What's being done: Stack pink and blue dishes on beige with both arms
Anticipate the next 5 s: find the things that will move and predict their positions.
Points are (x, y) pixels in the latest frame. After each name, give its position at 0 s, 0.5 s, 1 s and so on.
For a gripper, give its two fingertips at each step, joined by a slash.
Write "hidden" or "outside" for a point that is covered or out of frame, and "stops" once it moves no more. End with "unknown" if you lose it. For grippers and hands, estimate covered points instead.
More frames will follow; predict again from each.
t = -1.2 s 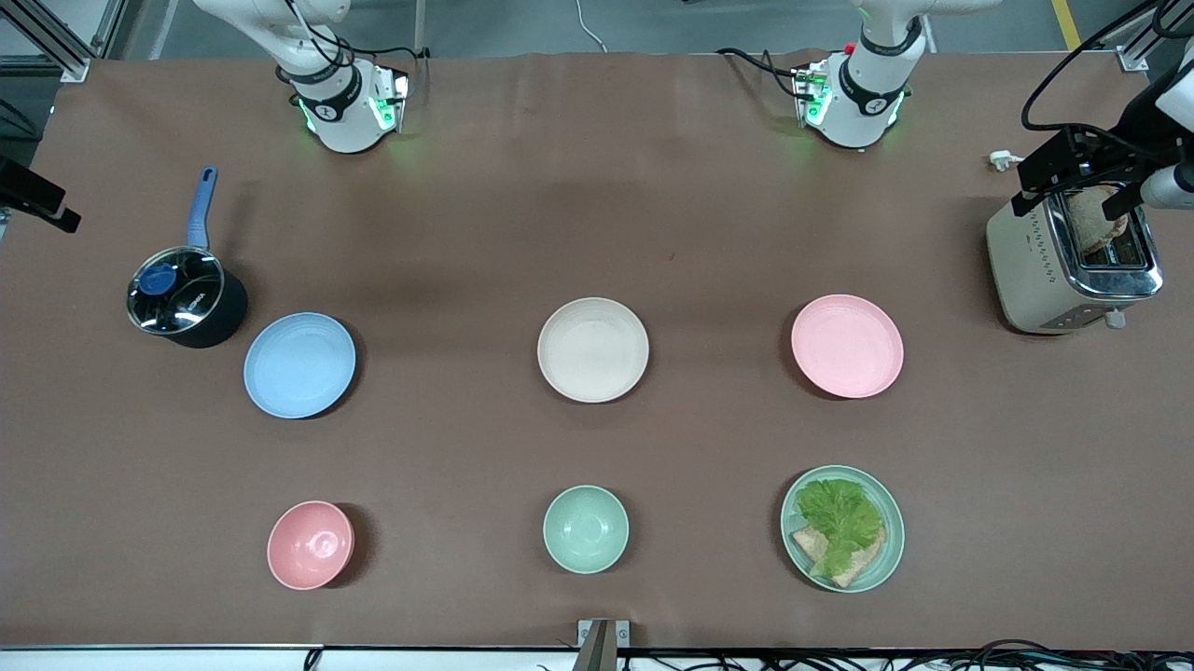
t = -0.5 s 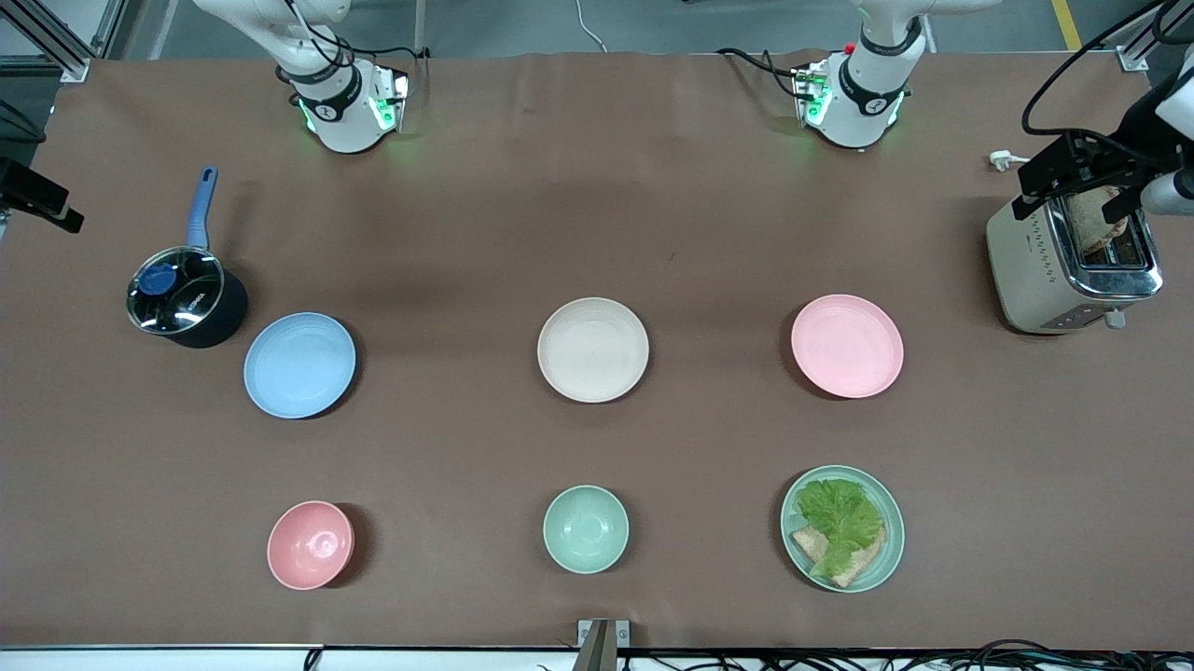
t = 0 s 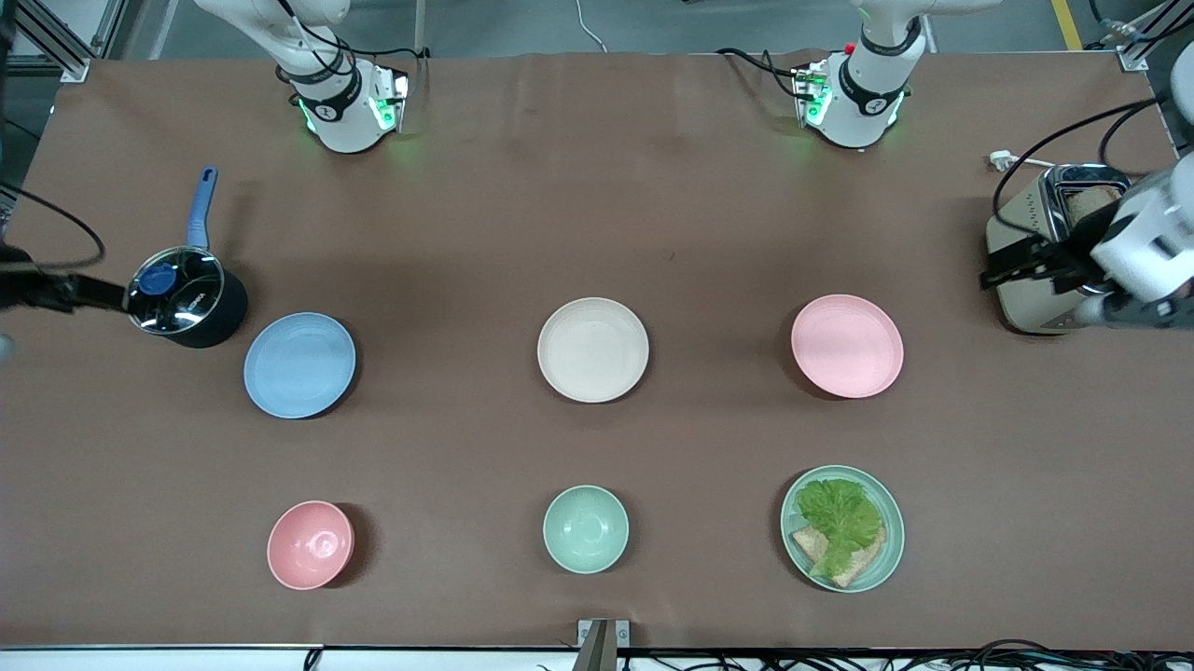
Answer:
pink plate: (847, 347) (847, 347) (847, 347) (843, 346) (840, 344) (763, 316) (652, 300) (605, 314) (596, 330) (588, 345) (588, 345)
blue plate: (300, 365) (300, 365) (300, 365) (300, 365) (289, 365) (255, 363) (270, 364) (349, 359) (438, 347) (525, 332) (561, 321)
robot's left gripper: (988, 282)/(1055, 286) (924, 340)/(978, 348) (884, 356)/(927, 365) (876, 354)/(896, 359) (889, 360)/(892, 361) (837, 327)/(839, 328) (687, 300)/(690, 301) (656, 331)/(659, 332) (626, 339)/(637, 340) (663, 338)/(711, 343) (789, 317)/(853, 322)
robot's right gripper: (73, 303)/(133, 305) (161, 359)/(208, 355) (219, 367)/(257, 359) (244, 367)/(268, 362) (255, 366)/(257, 366) (182, 362)/(183, 362) (203, 360)/(205, 361) (280, 354)/(282, 354) (380, 349)/(383, 350) (471, 323)/(473, 323) (517, 308)/(519, 308)

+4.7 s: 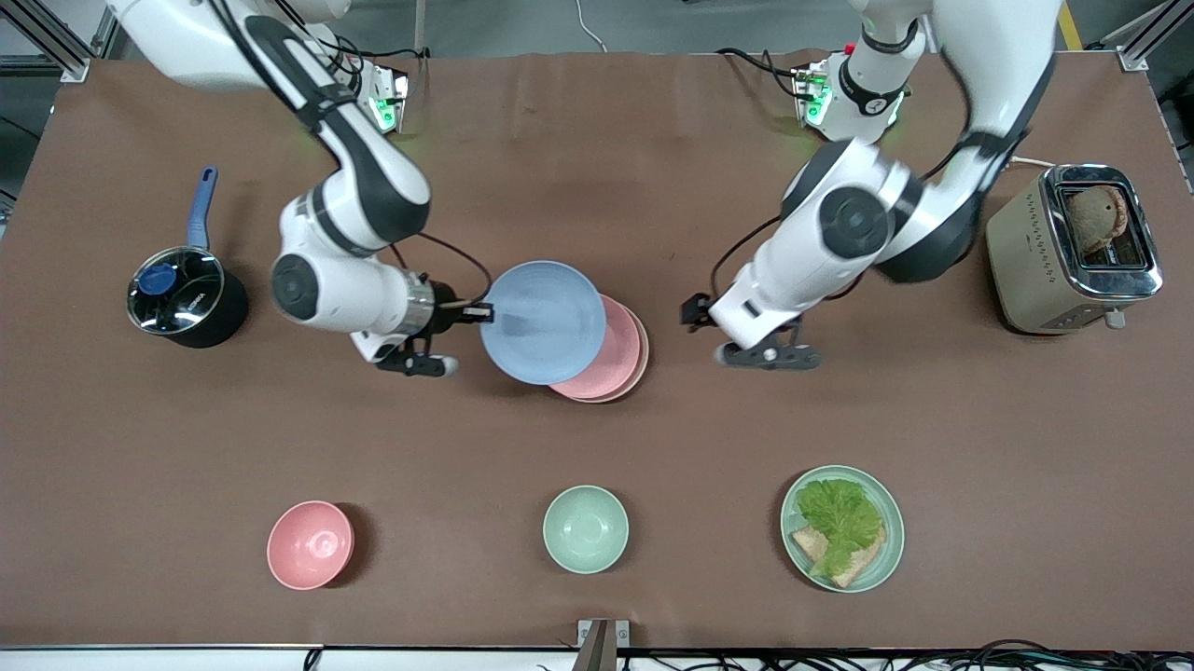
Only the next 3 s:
blue plate: (543, 322) (569, 320) (588, 322) (594, 330) stops
robot's left gripper: (694, 327)/(750, 331) (843, 306)/(909, 315) (1004, 272)/(1084, 280) (1042, 255)/(1125, 264) (1043, 250)/(1129, 257) (1054, 244)/(1141, 248) (1063, 222)/(1150, 224)
robot's right gripper: (490, 316)/(493, 316) (521, 311)/(523, 311) (535, 315)/(538, 315) (540, 320)/(548, 320) (508, 317)/(547, 318) (236, 308)/(292, 324) (12, 259)/(80, 272)

